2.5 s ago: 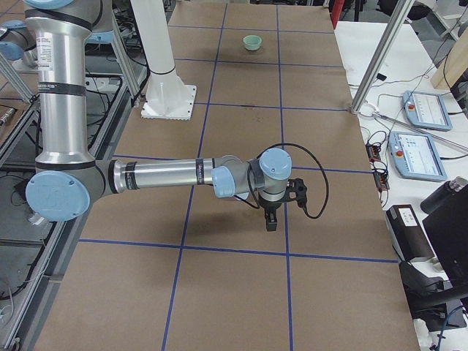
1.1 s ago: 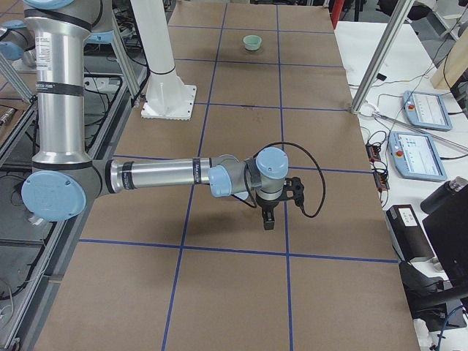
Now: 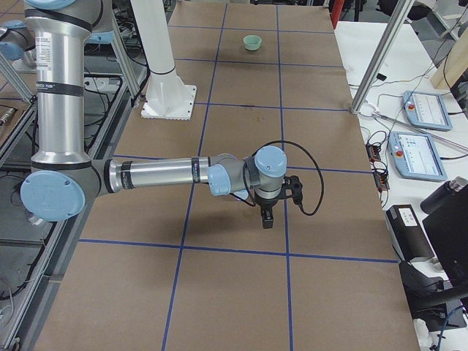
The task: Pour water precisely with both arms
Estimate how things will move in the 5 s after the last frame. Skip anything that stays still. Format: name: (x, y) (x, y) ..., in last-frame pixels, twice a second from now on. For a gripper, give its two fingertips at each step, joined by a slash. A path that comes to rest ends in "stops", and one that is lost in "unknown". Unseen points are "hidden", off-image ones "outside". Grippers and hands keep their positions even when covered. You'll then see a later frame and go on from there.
pale green bowl: (252, 42) (252, 42) (252, 42) (252, 42) (252, 42) (252, 42) (252, 43) (253, 44) (261, 49) (258, 67) (255, 84)
robot's left gripper: (256, 1)/(254, 6) (256, 1)/(254, 6) (256, 2)/(254, 7) (256, 12)/(254, 17) (254, 17)/(253, 22) (252, 28)/(250, 34) (251, 36)/(249, 40) (252, 41)/(251, 41) (259, 49)/(259, 49) (254, 73)/(254, 73) (250, 91)/(250, 91)
robot's right gripper: (263, 201)/(266, 224) (262, 201)/(266, 224) (262, 202)/(265, 225) (259, 196)/(263, 218) (257, 187)/(263, 207) stops

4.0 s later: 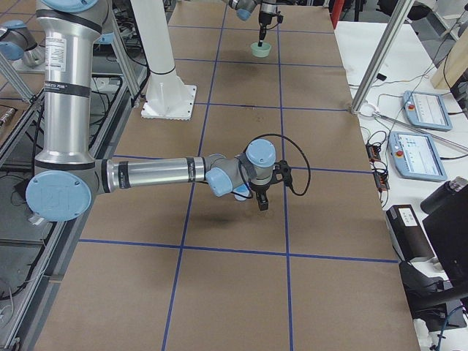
pale green bowl: (261, 49) (258, 66) (255, 83) (252, 100) stops
robot's left gripper: (258, 48)/(258, 48) (254, 73)/(254, 73) (250, 91)/(250, 91) (249, 94)/(250, 96) (250, 84)/(252, 89) (250, 79)/(253, 84) stops
robot's right gripper: (256, 185)/(261, 206) (256, 186)/(261, 207) (255, 186)/(261, 207) (255, 185)/(261, 206) (253, 178)/(262, 198) (241, 174)/(250, 194) (233, 179)/(242, 197) (229, 180)/(237, 198) (228, 181)/(235, 199) (230, 184)/(237, 201) (236, 186)/(243, 203)

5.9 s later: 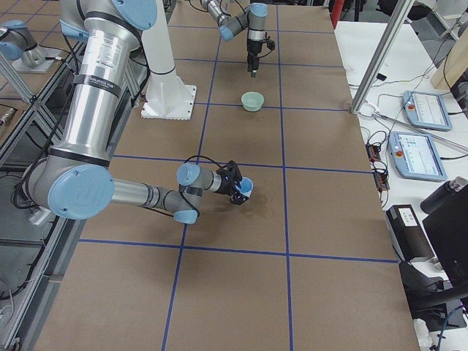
light blue cup: (243, 189) (245, 181) (246, 173) (253, 155) (263, 128) (263, 114) (261, 103) (259, 101) stops
robot's left gripper: (249, 73)/(252, 78) (249, 73)/(252, 77) (249, 72)/(252, 77) (251, 70)/(255, 74) (256, 65)/(260, 70) (261, 60)/(265, 65) (261, 59)/(265, 64) (261, 56)/(265, 61) stops
robot's right gripper: (241, 183)/(247, 198) (242, 184)/(247, 197) (243, 175)/(249, 188) (251, 153)/(256, 164) (260, 126)/(265, 136) (261, 107)/(265, 117) (258, 102)/(263, 109) (254, 102)/(262, 106) (250, 101)/(260, 103) (250, 102)/(262, 100) (251, 107)/(264, 103)

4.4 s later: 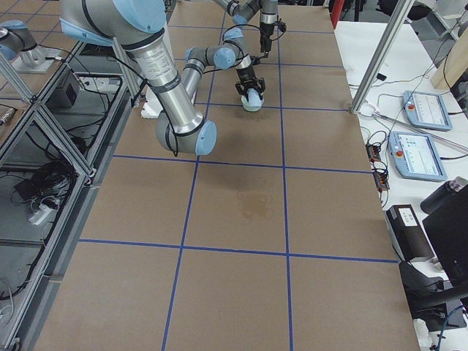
light blue cup: (254, 99) (256, 101) (258, 101) (258, 96) (259, 91) (259, 90) (259, 90) (259, 91) (259, 100) (263, 120) (269, 147)
robot's right gripper: (249, 102)/(261, 100) (251, 106)/(263, 102) (252, 108)/(264, 103) (254, 102)/(266, 98) (253, 97)/(265, 92) (254, 95)/(266, 90) (254, 95)/(266, 90) (255, 94)/(267, 89) (253, 103)/(265, 101) (259, 120)/(270, 123) (265, 143)/(273, 150)

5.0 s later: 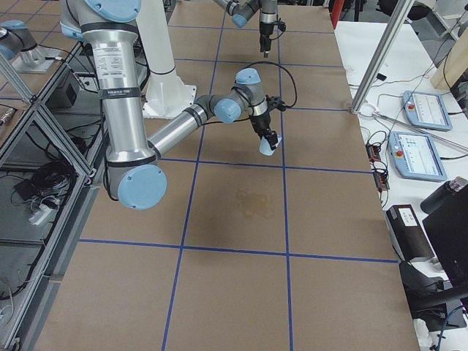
light blue cup: (269, 145) (267, 163) (262, 171) (257, 178) (252, 184) (245, 190) (245, 191) (244, 193) (244, 195) stops
robot's right gripper: (264, 141)/(273, 148) (263, 161)/(270, 172) (261, 172)/(265, 186) (255, 177)/(259, 191) (250, 181)/(254, 194) (243, 187)/(247, 200) (243, 188)/(247, 201) (244, 189)/(247, 202) (244, 191)/(246, 204) stops

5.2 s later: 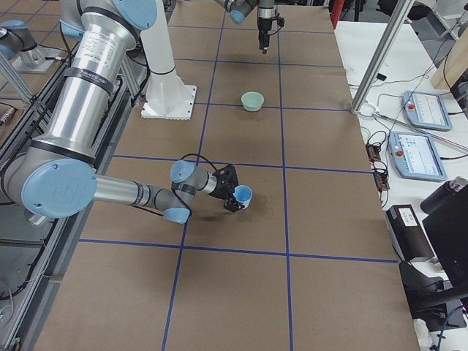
pale green bowl: (252, 101) (252, 101) (252, 101) (252, 101) (252, 101) (252, 101) (252, 101) (252, 99) (253, 80) (253, 62) (254, 53)
robot's left gripper: (260, 51)/(263, 55) (260, 50)/(263, 55) (259, 51)/(262, 55) (256, 57)/(260, 61) (251, 70)/(253, 76) (251, 84)/(253, 92) (249, 91)/(251, 98) (249, 96)/(249, 96) (251, 83)/(251, 84) (253, 54)/(253, 54) (255, 40)/(255, 40)
robot's right gripper: (240, 189)/(244, 207) (235, 190)/(240, 209) (232, 189)/(237, 208) (235, 185)/(240, 206) (251, 186)/(256, 207) (261, 190)/(268, 212) stops

